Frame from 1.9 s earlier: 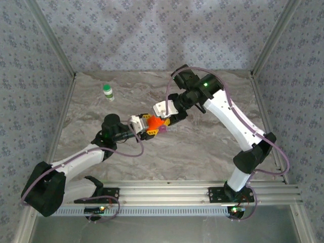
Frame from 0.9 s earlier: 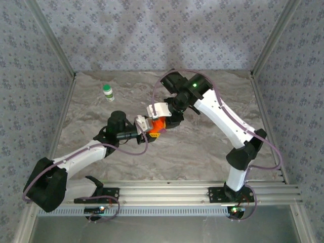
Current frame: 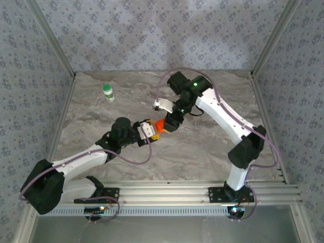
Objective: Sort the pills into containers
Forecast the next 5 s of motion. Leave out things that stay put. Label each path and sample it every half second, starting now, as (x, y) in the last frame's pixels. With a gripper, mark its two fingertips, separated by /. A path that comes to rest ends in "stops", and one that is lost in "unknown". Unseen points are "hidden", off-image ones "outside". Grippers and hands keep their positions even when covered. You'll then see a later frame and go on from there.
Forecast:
orange pill bottle: (160, 126) (160, 130) (160, 133) (160, 134) (160, 134) (160, 135) (161, 129) (164, 128) (165, 130) (164, 133) (163, 136)
robot's left gripper: (155, 124)/(159, 134) (159, 126)/(161, 136) (158, 130)/(160, 140) (160, 134)/(161, 143) (161, 133)/(161, 143) (160, 134)/(161, 144) (159, 129)/(161, 139) (160, 126)/(162, 136) (165, 127)/(165, 137) (164, 133)/(163, 143) (163, 134)/(163, 144)
robot's right gripper: (165, 130)/(166, 123) (167, 133)/(166, 123) (167, 134)/(164, 125) (169, 135)/(164, 128) (169, 134)/(164, 126) (166, 138)/(163, 129) (166, 133)/(166, 125) (169, 131)/(169, 123) (176, 132)/(174, 122) (175, 137)/(171, 128) (173, 141)/(170, 131)

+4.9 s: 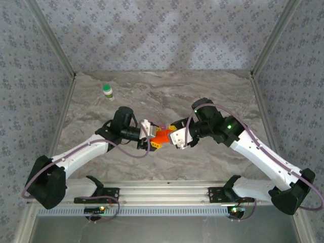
orange pill bottle: (163, 137) (164, 131) (161, 121) (159, 117) (158, 115) (159, 115) (165, 120) (165, 118) (160, 114) (159, 118) (159, 122)
robot's left gripper: (163, 135)/(162, 145) (163, 130)/(163, 140) (160, 122)/(162, 132) (156, 116)/(160, 126) (155, 114)/(159, 123) (155, 113)/(159, 122) (160, 117)/(164, 127) (162, 115)/(165, 126) (157, 111)/(161, 121) (158, 117)/(161, 127) (159, 121)/(161, 131)
robot's right gripper: (173, 141)/(170, 132) (171, 137)/(170, 127) (161, 125)/(163, 117) (159, 117)/(164, 113) (158, 112)/(165, 111) (159, 110)/(165, 110) (159, 105)/(167, 104) (164, 100)/(173, 100) (176, 101)/(182, 93) (172, 127)/(167, 112) (169, 128)/(162, 114)

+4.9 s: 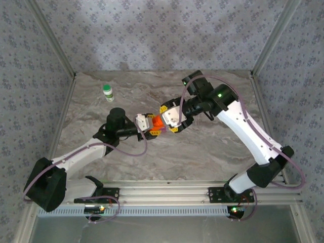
orange pill bottle: (159, 121) (159, 123) (159, 124) (161, 124) (166, 127) (163, 126) (161, 125) (160, 125) (160, 126) (160, 127) (160, 124)
robot's left gripper: (159, 120)/(161, 131) (159, 122)/(161, 132) (159, 123)/(161, 133) (157, 123)/(159, 133) (163, 124)/(165, 134) (159, 118)/(162, 128) (158, 122)/(160, 132) (158, 123)/(160, 133) (158, 124)/(160, 134) (159, 128)/(160, 138) (159, 125)/(161, 135)
robot's right gripper: (170, 128)/(162, 113) (168, 127)/(161, 116) (167, 127)/(162, 117) (163, 125)/(165, 116) (164, 102)/(171, 103) (176, 86)/(186, 79) (173, 113)/(173, 97) (168, 128)/(161, 113) (166, 128)/(162, 118) (165, 131)/(165, 122) (162, 125)/(166, 119)

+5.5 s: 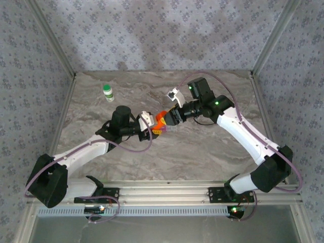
orange pill bottle: (160, 120) (165, 124) (165, 125) (165, 125) (165, 124) (165, 124) (165, 124) (166, 118) hidden hidden hidden
robot's left gripper: (159, 122)/(162, 131) (163, 123)/(165, 133) (164, 124)/(165, 134) (164, 124)/(165, 135) (164, 125)/(165, 136) (162, 125)/(164, 135) (164, 123)/(165, 133) (163, 120)/(165, 131) (139, 107)/(154, 121) (108, 103)/(128, 104) (105, 108)/(124, 106)
robot's right gripper: (162, 119)/(167, 115) (164, 107)/(172, 102) (176, 123)/(175, 106) (171, 131)/(165, 117) (169, 129)/(165, 120) (166, 124)/(167, 117) (166, 129)/(168, 116) (165, 125)/(166, 118) (186, 91)/(193, 86) (190, 94)/(196, 89) (192, 98)/(198, 94)

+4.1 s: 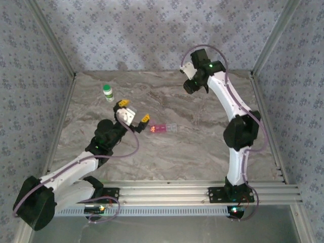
robot's left gripper: (130, 102)/(147, 114) (105, 105)/(124, 104) (106, 109)/(124, 107) (105, 113)/(123, 109) (107, 115)/(123, 108) (126, 112)/(141, 107) (134, 119)/(145, 115) (137, 118)/(147, 114) (138, 120)/(148, 117) (142, 123)/(150, 120) (145, 125)/(149, 124)
robot's right gripper: (189, 89)/(195, 83) (190, 95)/(196, 90) (191, 98)/(199, 92) (189, 88)/(203, 80) (195, 86)/(213, 80) (173, 113)/(184, 109) (170, 124)/(177, 122) (170, 126)/(177, 124) stops

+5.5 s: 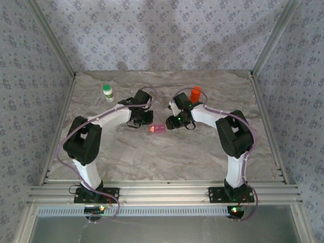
robot's left gripper: (149, 122)/(150, 121) (150, 124)/(150, 124) (150, 123)/(150, 123) (151, 127)/(151, 127) (151, 126)/(151, 126) (152, 129)/(152, 129) (151, 128)/(151, 128) (150, 128)/(150, 128) (149, 126)/(149, 126) (139, 106)/(152, 109) (149, 110)/(153, 123)

